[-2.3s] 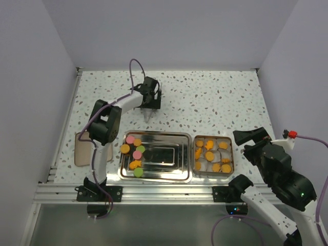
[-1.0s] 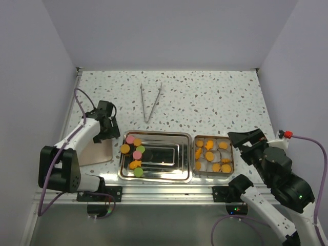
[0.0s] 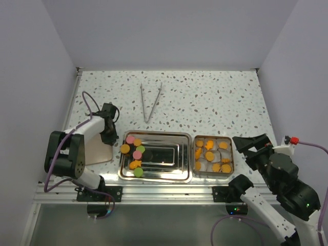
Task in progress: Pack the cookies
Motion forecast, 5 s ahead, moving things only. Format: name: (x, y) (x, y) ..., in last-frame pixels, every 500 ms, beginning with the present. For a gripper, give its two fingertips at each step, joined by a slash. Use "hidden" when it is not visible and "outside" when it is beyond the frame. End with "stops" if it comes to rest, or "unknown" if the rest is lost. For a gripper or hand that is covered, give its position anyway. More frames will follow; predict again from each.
gold square tin lid: (94, 147) (101, 119) (136, 84) (145, 74) (144, 66) (141, 62) (141, 60) (144, 59) (146, 65) (151, 73) (159, 80)
robot's left gripper: (112, 144)/(113, 144) (116, 124)/(116, 124) (142, 84)/(142, 84) (141, 74)/(141, 74) (132, 66)/(132, 66) (129, 62)/(129, 62) (127, 61)/(127, 61) (124, 64)/(124, 64) (125, 72)/(125, 72) (127, 84)/(127, 84) (135, 91)/(133, 92)
robot's right gripper: (235, 137)/(244, 149) (226, 134)/(236, 145) (196, 111)/(206, 115) (181, 87)/(186, 90) (178, 61)/(178, 68) (167, 56)/(164, 65) (157, 54)/(150, 63) (161, 54)/(157, 57) (166, 59)/(164, 60) (169, 67)/(168, 68) (173, 74)/(172, 75)

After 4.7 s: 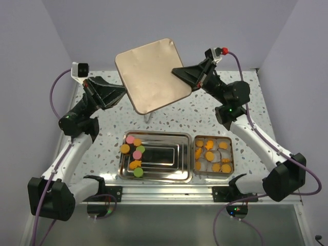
gold square tin lid: (153, 76) (163, 83) (172, 90) (191, 90) (209, 86) (221, 88) (227, 90) (231, 92) (225, 94) (208, 108) (189, 125)
square tin of orange cookies: (213, 156) (213, 156) (213, 156) (213, 156) (213, 156) (213, 156) (211, 156) (204, 154) (184, 142) (175, 138) (174, 137)
steel tray with colourful cookies: (156, 156) (156, 156) (156, 156) (156, 156) (156, 156) (156, 156) (154, 156) (147, 156) (130, 152) (121, 150) (120, 150)
robot's left gripper: (129, 89)/(129, 89) (141, 95)/(139, 95) (143, 103)/(144, 101) (143, 107)/(145, 105) (171, 130)/(176, 130) (190, 144)/(197, 146) (195, 149)/(196, 149) (187, 146)/(187, 146) (166, 133)/(166, 133) (157, 130)/(157, 130) (147, 123)/(154, 123)
robot's right gripper: (172, 71)/(171, 72) (172, 79)/(172, 79) (182, 86)/(182, 87) (201, 89)/(201, 90) (218, 82)/(219, 83) (229, 85)/(230, 86) (236, 88)/(238, 89) (240, 90)/(241, 91) (237, 91)/(238, 92) (217, 105)/(218, 106) (200, 116)/(200, 117)

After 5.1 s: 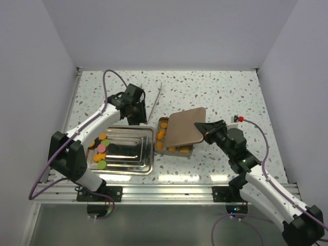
gold square tin lid: (186, 128) (183, 131) (182, 133) (181, 135) (179, 135) (178, 135) (177, 136) (177, 136) (177, 136) (175, 135) (174, 134)
robot's left gripper: (140, 124)/(147, 123) (149, 140)/(153, 139) (151, 139)/(155, 138) (156, 139)/(159, 138) (157, 138)/(159, 138) (157, 138)/(159, 138) (156, 138)/(158, 138) (156, 138)/(158, 138) (156, 139)/(157, 139) stops
robot's right gripper: (195, 124)/(196, 125) (194, 128)/(194, 129) (193, 130)/(193, 132) (191, 132)/(191, 135) (191, 130)/(193, 140) (193, 133)/(195, 140) (193, 137)/(195, 141) (195, 140)/(196, 143) (194, 140)/(196, 142) (193, 138)/(195, 140) (192, 137)/(194, 139)

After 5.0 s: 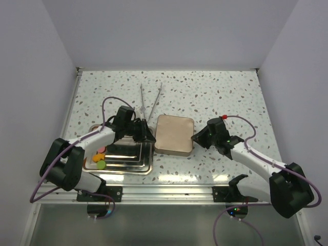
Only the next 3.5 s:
robot's left gripper: (154, 141)/(155, 140) (154, 131)/(156, 131) (157, 123)/(157, 123) (150, 114)/(150, 114) (144, 117)/(144, 117) (127, 101)/(138, 99) (96, 102)/(115, 96) (86, 125)/(104, 117)
robot's right gripper: (192, 137)/(194, 139) (191, 135)/(193, 137) (189, 132)/(191, 135) (186, 128)/(191, 133) (185, 121)/(195, 129) (193, 114)/(205, 122) (195, 118)/(209, 124) (197, 126)/(210, 130)

